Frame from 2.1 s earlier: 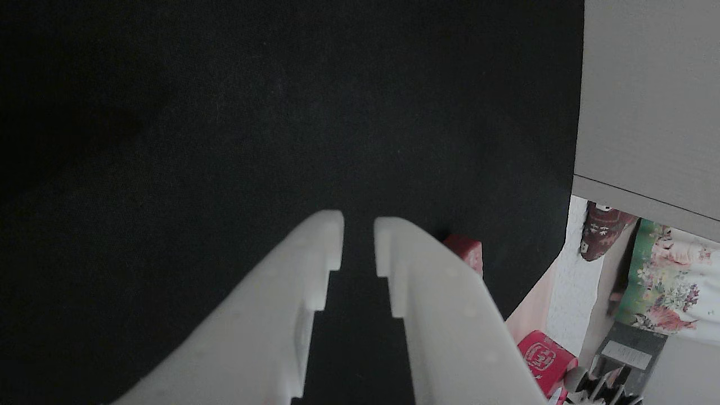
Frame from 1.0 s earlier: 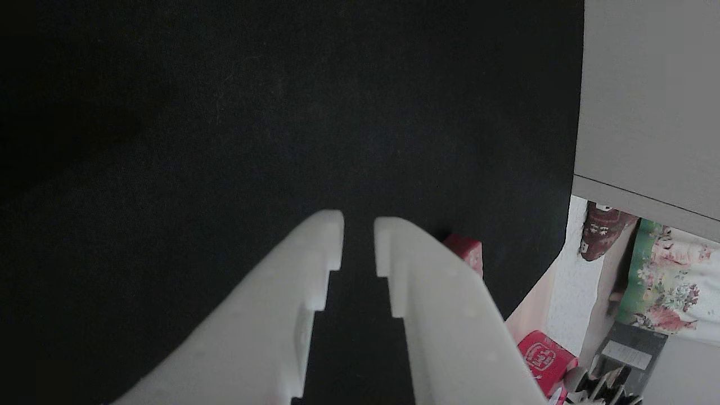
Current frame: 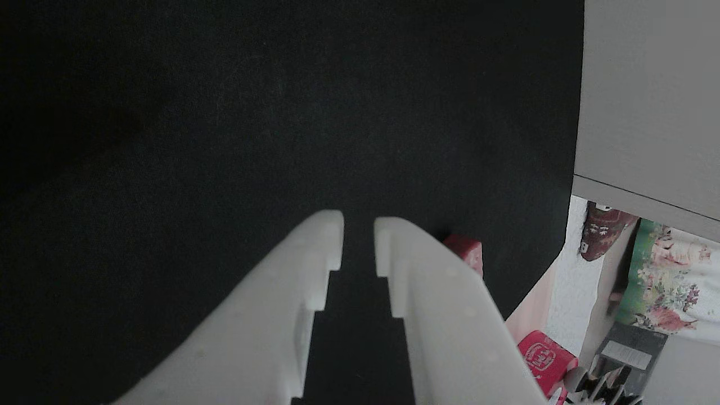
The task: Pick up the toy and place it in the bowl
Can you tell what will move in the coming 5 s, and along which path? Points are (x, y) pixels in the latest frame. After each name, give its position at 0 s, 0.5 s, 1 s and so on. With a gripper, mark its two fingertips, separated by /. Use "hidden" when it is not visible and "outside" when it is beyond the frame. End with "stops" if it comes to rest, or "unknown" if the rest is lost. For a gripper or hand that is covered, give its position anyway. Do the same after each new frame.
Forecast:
pink toy meat cube: (448, 271) (448, 271) (448, 271) (398, 256) (303, 124) (315, 47) (289, 89) (292, 123) (263, 113) (261, 108) (290, 113)

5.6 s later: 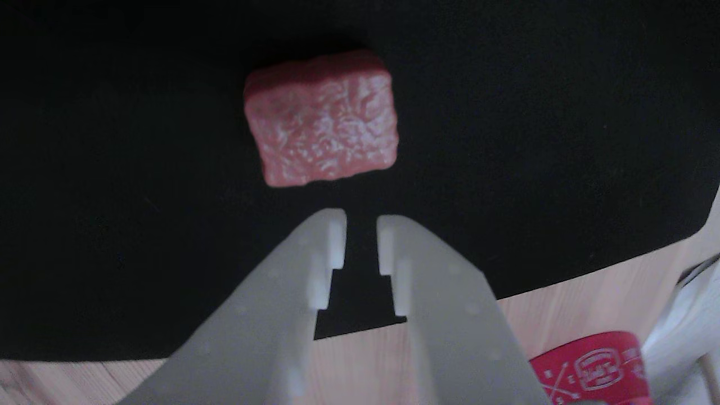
pink toy meat cube: (322, 118) (349, 116) (423, 138) (483, 161) (519, 161) (539, 223) (545, 269) (510, 257) (457, 240) (432, 232) (431, 232)
white robot gripper: (340, 210)/(384, 217) (340, 210)/(437, 218) (340, 210)/(588, 227) (340, 210)/(678, 244) (340, 210)/(678, 244) (340, 210)/(678, 244) (340, 210)/(678, 244) (338, 210)/(640, 238) (335, 210)/(567, 227) (334, 209)/(533, 222) (333, 210)/(531, 223)

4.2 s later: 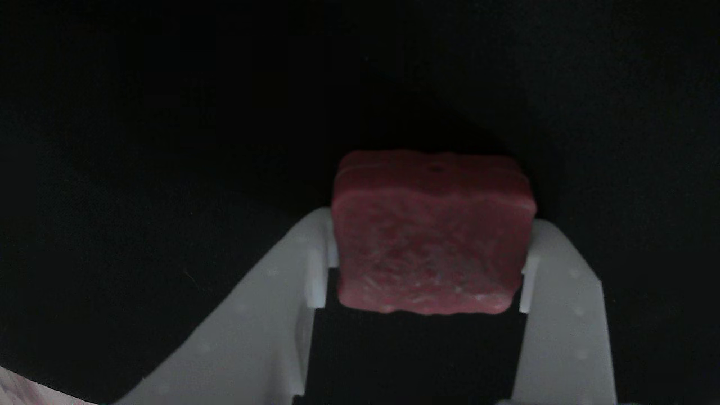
pink toy meat cube: (432, 232) (432, 232) (430, 233) (430, 237) (430, 235) (439, 106) hidden hidden hidden hidden hidden
white robot gripper: (334, 209)/(533, 222) (334, 209)/(533, 222) (332, 211)/(530, 224) (332, 213)/(530, 227) (332, 212)/(530, 225) (335, 212)/(573, 226) (338, 211)/(401, 218) (336, 213)/(382, 219) stops

